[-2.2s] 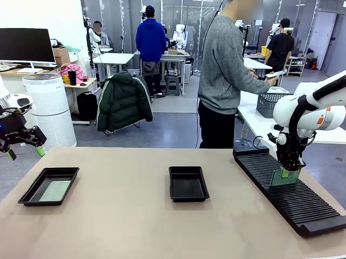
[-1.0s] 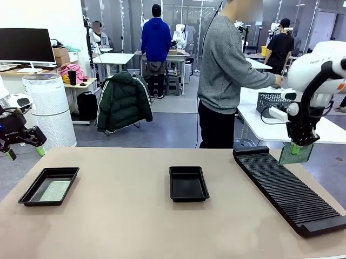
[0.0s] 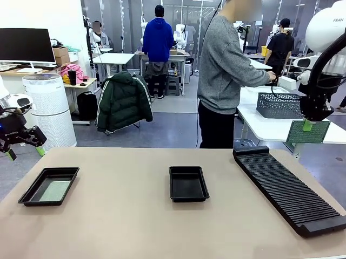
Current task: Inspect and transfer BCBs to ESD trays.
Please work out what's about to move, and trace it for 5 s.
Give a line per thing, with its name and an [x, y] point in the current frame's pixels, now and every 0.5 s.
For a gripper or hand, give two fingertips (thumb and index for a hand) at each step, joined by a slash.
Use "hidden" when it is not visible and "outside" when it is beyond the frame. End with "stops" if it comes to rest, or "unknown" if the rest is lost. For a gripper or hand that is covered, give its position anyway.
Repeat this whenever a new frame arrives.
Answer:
green circuit board: [308, 132] [307, 132] [306, 133] [290, 136] [259, 144] [227, 154] [203, 163] [191, 170] [188, 173] [185, 175] [184, 177]
hand on the left: [274, 74]/[276, 77] [273, 78]/[276, 82] [273, 83]/[276, 86] [269, 84]/[273, 88] [260, 84]/[264, 88] [256, 83]/[259, 86] outside outside outside outside outside
robot's right gripper: [305, 130]/[305, 130] [303, 131]/[303, 131] [303, 131]/[303, 131] [289, 133]/[290, 133] [257, 140]/[256, 140] [227, 150]/[227, 150] [203, 157]/[203, 157] [191, 166]/[191, 166] [189, 170]/[188, 169] [185, 171]/[185, 171] [184, 172]/[184, 171]

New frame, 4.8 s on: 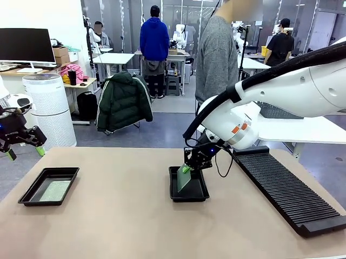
green circuit board: [184, 177] [183, 178] [182, 178] [183, 178] [184, 179] [185, 181] [186, 181] [187, 186] stops
robot's left gripper: [42, 155]/[16, 159] [42, 155]/[16, 159] [42, 155]/[16, 159] [42, 155]/[16, 159] [42, 155]/[16, 159] [42, 155]/[16, 159] [42, 155]/[16, 159] [42, 155]/[16, 159] [42, 155]/[16, 159] [42, 155]/[16, 159] [58, 144]/[32, 148]
robot's right gripper: [185, 172]/[184, 171] [183, 172]/[183, 172] [183, 172]/[183, 172] [184, 172]/[184, 172] [184, 173]/[184, 172] [187, 176]/[182, 173] [193, 176]/[182, 171] [199, 171]/[181, 168] [201, 167]/[181, 165] [203, 165]/[182, 162] [219, 161]/[198, 156]

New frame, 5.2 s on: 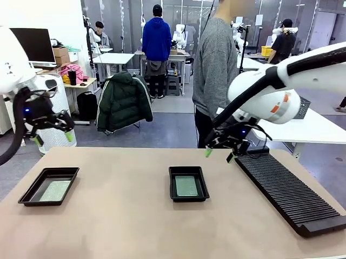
hand on the left: [230, 136]/[227, 139] [231, 137]/[228, 140] [232, 135]/[229, 139] [231, 135]/[229, 139] [230, 131]/[227, 134] [227, 129]/[224, 132] [223, 128]/[220, 131] [223, 128]/[220, 131] [224, 128]/[222, 131] stops
robot's left gripper: [71, 140]/[45, 144] [111, 139]/[84, 144] [117, 138]/[91, 142] [116, 138]/[90, 142] [129, 135]/[103, 138] [160, 143]/[137, 142] [175, 158]/[152, 156] [178, 168]/[155, 168] [179, 178]/[156, 179] [175, 182]/[158, 183] [173, 182]/[164, 182]
robot's right gripper: [228, 162]/[208, 155] [244, 164]/[227, 157] stops

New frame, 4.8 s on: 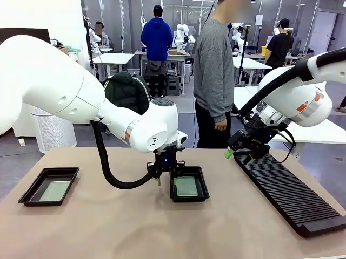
green circuit board: [187, 186] [185, 186] [183, 186] [179, 185] [166, 186] [144, 188] [124, 189] [110, 189] [99, 189] stops
black plastic tray: [188, 183] [186, 183] [185, 183] [181, 183] [164, 183] [140, 185] [119, 185] [106, 185] [95, 185] stops
robot's left gripper: [173, 183]/[161, 183] [171, 182]/[168, 182] [169, 182]/[169, 182] [166, 180]/[166, 180] [150, 180]/[149, 180] [127, 182]/[126, 182] [101, 180]/[100, 180] [85, 179]/[84, 179] [80, 181]/[79, 181] [80, 184]/[80, 184] [82, 184]/[78, 184]

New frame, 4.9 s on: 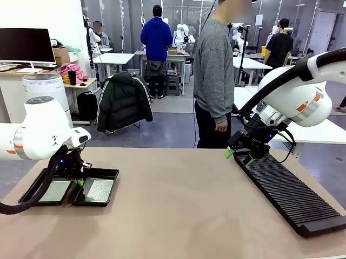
hand on the left: [227, 128]/[224, 132] [229, 129]/[226, 133] [231, 130]/[228, 134] [230, 133]/[227, 136] [229, 135]/[226, 138] [228, 137]/[226, 140] [225, 137]/[222, 140] [205, 131]/[203, 134] [182, 122]/[179, 125] [178, 81]/[175, 82] [185, 26]/[181, 25]
hand on the right: outside outside outside outside outside outside [258, 85]/[263, 83] outside outside outside [259, 51]/[268, 58]
robot's left gripper: [81, 184]/[79, 184] [87, 183]/[74, 184] [91, 178]/[70, 179] [90, 165]/[68, 166] [87, 149]/[65, 154] stops

